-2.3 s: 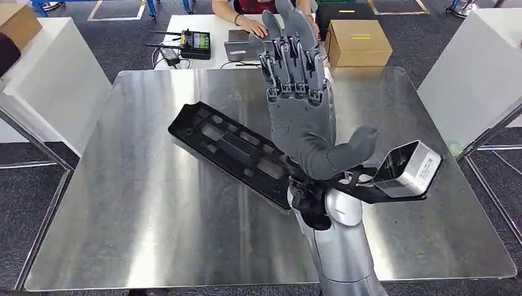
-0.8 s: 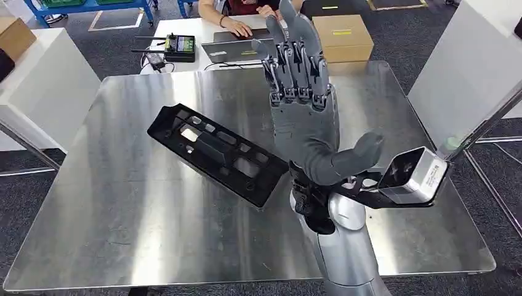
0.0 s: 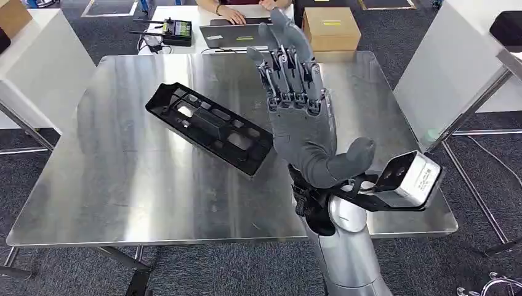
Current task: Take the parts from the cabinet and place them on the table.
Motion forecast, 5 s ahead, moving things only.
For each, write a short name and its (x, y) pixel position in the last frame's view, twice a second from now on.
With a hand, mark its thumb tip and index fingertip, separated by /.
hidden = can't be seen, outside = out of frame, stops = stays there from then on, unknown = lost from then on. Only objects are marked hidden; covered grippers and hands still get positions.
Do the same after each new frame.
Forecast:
right five-fingered robot hand: (369, 141)/(287, 21) (366, 136)/(289, 20) (364, 137)/(286, 29) (361, 136)/(284, 27) (346, 134)/(267, 29) (322, 130)/(244, 33) (312, 132)/(237, 40) (307, 133)/(234, 44) (288, 137)/(227, 62) (261, 152)/(241, 108) (255, 171)/(268, 141)
left hand of person in red top: (244, 17)/(245, 24) (237, 10)/(235, 14) outside outside outside outside outside outside outside outside outside
left hand of person in black clothes: outside outside outside outside outside outside outside outside outside (453, 124)/(444, 131) (417, 109)/(412, 111)

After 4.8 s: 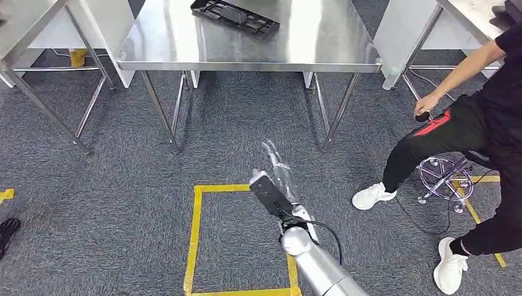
left hand of person in black clothes: (419, 114)/(414, 115) (414, 101)/(409, 104) (406, 92)/(402, 94) (384, 81)/(379, 83) (337, 67)/(332, 69) (286, 57)/(282, 58) (238, 55)/(234, 57) (191, 58)/(187, 60) (144, 66)/(140, 68) (93, 81)/(89, 83) (59, 95)/(55, 97)
right hand of person in black clothes: outside outside outside (484, 120)/(489, 123) (440, 102)/(444, 105) (384, 77)/(387, 79) (333, 66)/(337, 68) (285, 58)/(288, 60) (242, 56)/(245, 58) (195, 59)/(199, 61) (145, 69)/(150, 70)

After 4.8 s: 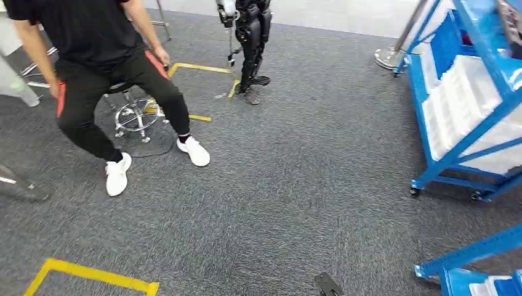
right hand of person in black clothes: (164, 64)/(169, 65) (117, 76)/(123, 78) (60, 99)/(65, 100) outside outside outside outside outside outside outside outside

